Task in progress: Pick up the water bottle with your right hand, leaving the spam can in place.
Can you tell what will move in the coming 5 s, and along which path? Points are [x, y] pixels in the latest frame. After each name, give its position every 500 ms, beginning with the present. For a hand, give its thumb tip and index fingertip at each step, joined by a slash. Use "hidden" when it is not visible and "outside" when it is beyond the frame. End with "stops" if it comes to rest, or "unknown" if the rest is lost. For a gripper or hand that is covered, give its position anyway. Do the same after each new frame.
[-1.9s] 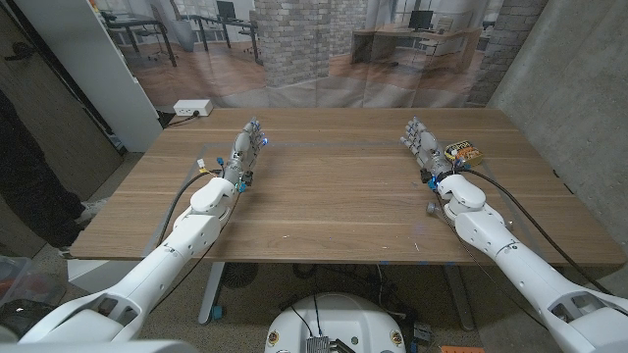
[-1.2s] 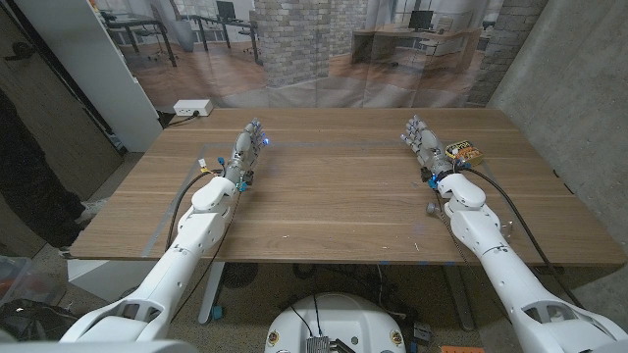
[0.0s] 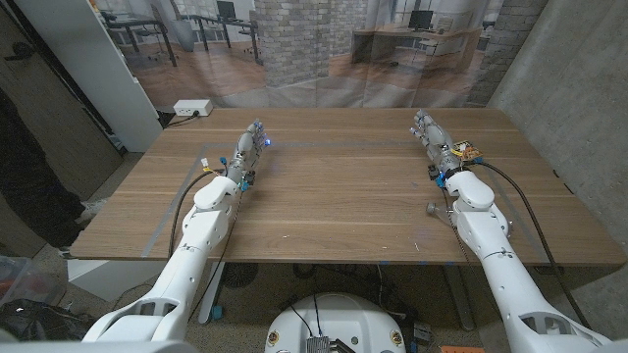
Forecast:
right robot hand: [416, 118]/[422, 111] [419, 115]/[424, 107] [423, 112]/[426, 105] [426, 109]/[428, 102] [430, 106]/[433, 100] [433, 104]/[439, 98] [435, 105]/[443, 98] [439, 107]/[447, 97] [442, 111]/[452, 98] [444, 116]/[457, 101] [447, 120]/[462, 104]

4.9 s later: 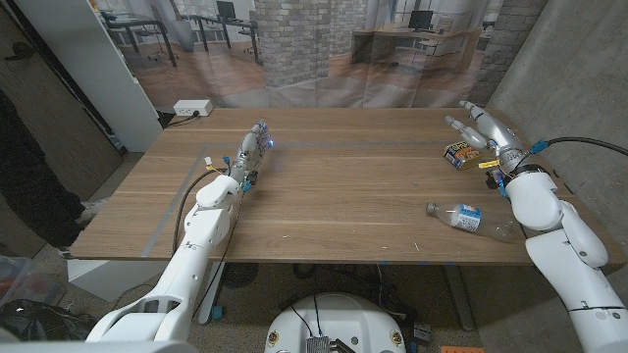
right robot hand: [446, 119]/[461, 103] [451, 123]/[466, 106] [456, 127]/[470, 110] [462, 135]/[474, 117] [467, 142]/[478, 125] [471, 149]/[482, 132] [474, 155]/[484, 138] [476, 161]/[486, 144] [477, 168]/[487, 151] [479, 175]/[490, 157] [477, 183]/[488, 161]

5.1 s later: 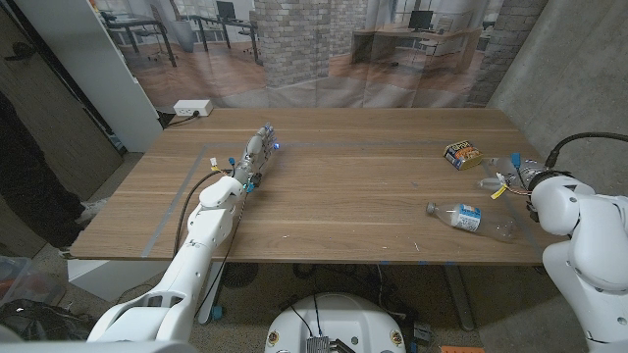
right robot hand: [477, 184]/[488, 162] [474, 193]/[488, 167] [472, 201]/[487, 172] [469, 207]/[485, 177] [466, 211]/[483, 182] [465, 215]/[480, 186] [463, 219]/[477, 189] [463, 223]/[475, 193] [464, 228]/[472, 197] [469, 232]/[472, 203] [476, 233]/[473, 206]

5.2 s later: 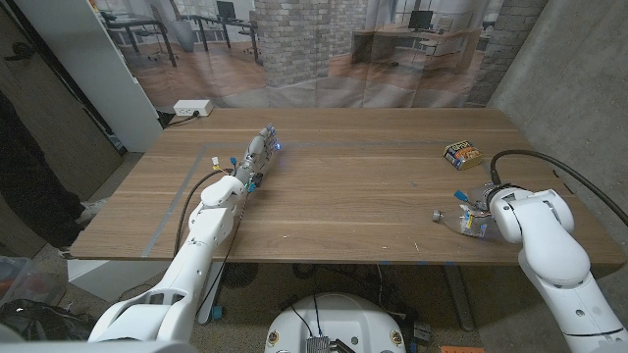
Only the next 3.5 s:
clear plastic water bottle: [479, 225] [476, 213] [473, 201] [471, 191] [472, 181] [473, 172] [474, 165] [475, 158]
right robot hand: [478, 233]/[474, 206] [477, 222]/[473, 196] [475, 211]/[471, 185] [473, 201]/[469, 175] [474, 191]/[470, 166] [475, 182]/[471, 157] [475, 175]/[472, 150] [476, 168]/[474, 143]

